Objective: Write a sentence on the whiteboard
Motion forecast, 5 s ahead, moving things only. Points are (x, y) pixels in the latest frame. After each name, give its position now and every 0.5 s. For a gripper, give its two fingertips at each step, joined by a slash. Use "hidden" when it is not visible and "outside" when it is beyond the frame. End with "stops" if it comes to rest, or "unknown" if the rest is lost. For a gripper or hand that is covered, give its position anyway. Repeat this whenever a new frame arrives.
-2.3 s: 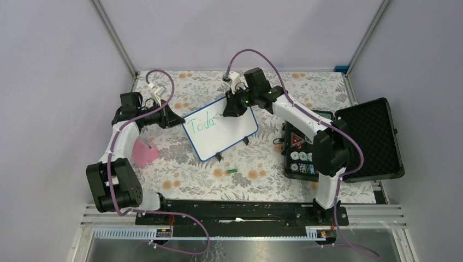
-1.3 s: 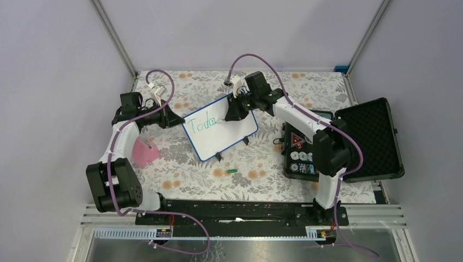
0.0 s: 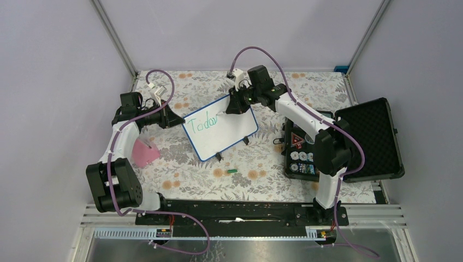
white marker pen: (227, 111) (228, 116) (227, 120) (225, 123) (228, 121) (234, 118) (236, 116) (234, 114) stops
robot's right gripper: (227, 111)/(228, 111) (228, 114)/(228, 113) (228, 120)/(229, 119) (226, 123)/(226, 122) (226, 118)/(226, 117) (234, 118)/(235, 117) (236, 116)/(237, 115) (235, 113)/(236, 112) stops

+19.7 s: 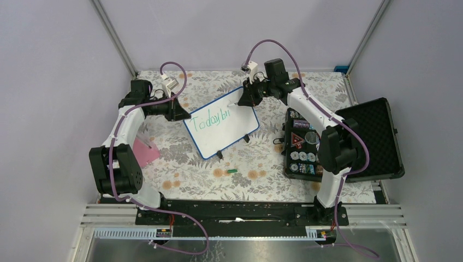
robot's left gripper: (191, 115)/(191, 116) (191, 115)/(191, 116) (191, 115)/(191, 116) (191, 115)/(191, 116) (190, 116)/(190, 116) (186, 116)/(190, 119) (185, 97)/(191, 102) (209, 102)/(214, 106) (216, 107)/(217, 107) stops

